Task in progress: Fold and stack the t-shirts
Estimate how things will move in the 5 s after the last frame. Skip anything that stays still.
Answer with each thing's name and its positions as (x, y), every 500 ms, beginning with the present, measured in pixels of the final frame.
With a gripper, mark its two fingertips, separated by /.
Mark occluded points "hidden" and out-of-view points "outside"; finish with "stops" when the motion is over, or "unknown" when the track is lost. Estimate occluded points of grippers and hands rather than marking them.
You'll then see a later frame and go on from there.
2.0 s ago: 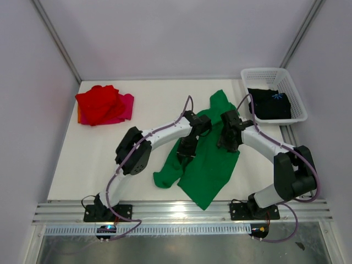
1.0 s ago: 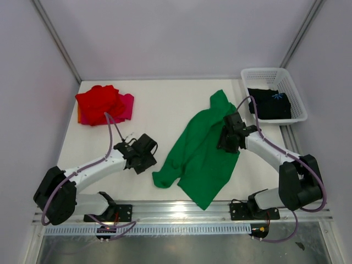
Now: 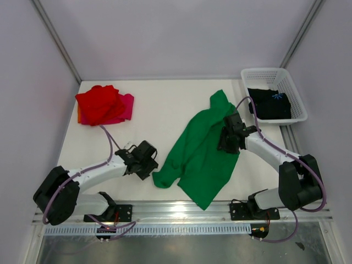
green t-shirt: (205, 152) (205, 152) (205, 151) (200, 149) (196, 148) (179, 148) (168, 150) stops
robot's left gripper: (149, 174)/(156, 167) (155, 172)/(155, 172) (153, 160)/(153, 160) (137, 128)/(137, 128) (123, 125)/(124, 125) (104, 117)/(104, 116) (111, 119)/(112, 119) (115, 122)/(115, 122) (115, 125)/(116, 124) (112, 125)/(113, 124) (112, 126)/(113, 125)
robot's right gripper: (219, 149)/(227, 151) (219, 149)/(227, 151) (219, 150)/(227, 152) (218, 149)/(226, 151) (217, 150)/(225, 152) (218, 153)/(226, 155) (214, 154)/(221, 156) (175, 180)/(180, 175) (175, 202)/(179, 192) (167, 204)/(172, 190) (165, 213)/(169, 197)

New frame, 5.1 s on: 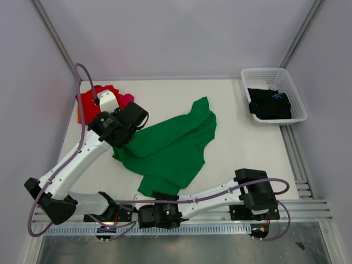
green t-shirt: (167, 151) (167, 151) (167, 151) (167, 151) (167, 151) (168, 148) (168, 145) (168, 139) (178, 127) (191, 120) (198, 119)
robot's left gripper: (112, 126)/(113, 125) (109, 126)/(110, 125) (109, 126)/(110, 125) (108, 125)/(109, 125) (109, 125)/(110, 125) (110, 127)/(111, 126) (112, 128)/(113, 127) (115, 125)/(116, 125) (118, 118)/(120, 117) (122, 106)/(126, 104) (169, 139)/(175, 138)
robot's right gripper: (166, 217)/(170, 200) (168, 218)/(172, 202) (162, 211)/(166, 195) (162, 209)/(166, 196) (162, 209)/(167, 196) (172, 187)/(172, 187) (181, 176)/(181, 176) (188, 124)/(188, 124) (214, 72)/(214, 72) (235, 40)/(235, 40) (234, 44)/(234, 44)

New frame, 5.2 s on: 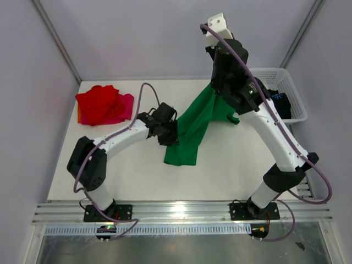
green t-shirt: (201, 119) (201, 120) (200, 123) (200, 123) (200, 123) (200, 123) (200, 123) (200, 123) (194, 120) (198, 107) (218, 113)
robot's left gripper: (172, 145)/(178, 144) (171, 151)/(177, 153) (184, 146)/(189, 151) (176, 145)/(180, 150) (178, 146)/(181, 151) (178, 149)/(181, 152) (180, 151)/(180, 152) (183, 135)/(184, 136) (162, 100)/(163, 100) (113, 66)/(114, 66) (102, 67)/(104, 67)
robot's right gripper: (233, 46)/(233, 46) (231, 48)/(231, 48) (228, 53)/(228, 53) (227, 55)/(227, 55) (226, 55)/(226, 55) (226, 56)/(226, 56) (226, 56)/(226, 56) (226, 56)/(226, 56) (236, 52)/(236, 52) (268, 45)/(268, 45) (287, 48)/(287, 48)

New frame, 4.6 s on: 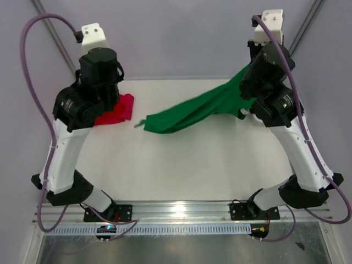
green t-shirt: (206, 104) (222, 116) (235, 125) (233, 123) (233, 123) (233, 123) (233, 124) (227, 118) (220, 111) (218, 112) (217, 112)
robot's left gripper: (105, 65)/(106, 64) (135, 87)/(140, 87) (189, 133)/(195, 136) (210, 142)/(216, 145) (222, 156)/(227, 159) (231, 153)/(237, 156) (230, 150)/(236, 154) (208, 132)/(214, 133) (186, 127)/(193, 128) (196, 125)/(203, 128) (191, 133)/(197, 138)
robot's right gripper: (278, 46)/(278, 46) (283, 50)/(283, 50) (266, 52)/(266, 52) (256, 53)/(256, 53) (253, 55)/(253, 55) (252, 56)/(252, 56) (253, 57)/(253, 57) (254, 63)/(254, 63) (250, 62)/(250, 62) (246, 65)/(246, 65) (246, 65)/(246, 65)

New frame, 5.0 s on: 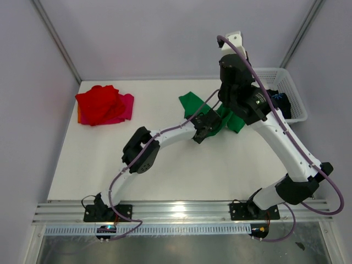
green t-shirt: (217, 112) (216, 112) (215, 112) (215, 112) (215, 112) (217, 112) (210, 106) (184, 97) (184, 107) (184, 130) (185, 144)
robot's left gripper: (191, 133)/(196, 138) (194, 140)/(199, 145) (195, 140)/(200, 146) (197, 140)/(199, 142) (192, 137)/(192, 137) (179, 105)/(179, 105) (160, 77)/(160, 77) (122, 59)/(122, 59) (73, 65)/(73, 65) (90, 61)/(90, 61) (138, 96)/(138, 96)
robot's right gripper: (246, 65)/(246, 65) (244, 65)/(244, 65) (243, 65)/(243, 65) (245, 65)/(245, 65) (246, 66)/(246, 66) (256, 65)/(256, 65) (262, 61)/(262, 61) (285, 60)/(285, 60) (345, 61)/(345, 61) (315, 52)/(315, 52) (243, 70)/(243, 70)

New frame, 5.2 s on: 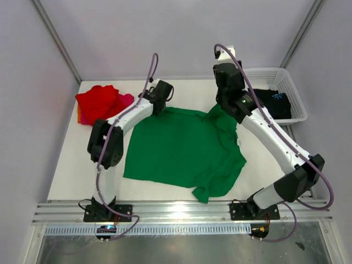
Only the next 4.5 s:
green t-shirt: (186, 150) (185, 150) (185, 150) (185, 150) (184, 149) (182, 147) (173, 145) (170, 145) stops
robot's left gripper: (142, 108)/(148, 109) (139, 103)/(148, 104) (146, 122)/(155, 121) (156, 130)/(165, 130) (161, 130)/(169, 130) (152, 129)/(160, 128) (137, 129)/(144, 126) (133, 129)/(140, 126) (133, 114)/(141, 111) (133, 116)/(141, 113)
robot's right gripper: (228, 77)/(239, 75) (231, 96)/(243, 95) (215, 134)/(225, 134) (209, 151)/(219, 152) (209, 150)/(219, 151) (212, 150)/(222, 151) (212, 149)/(222, 149) (209, 149)/(219, 149) (203, 166)/(212, 165) (208, 177)/(216, 174)

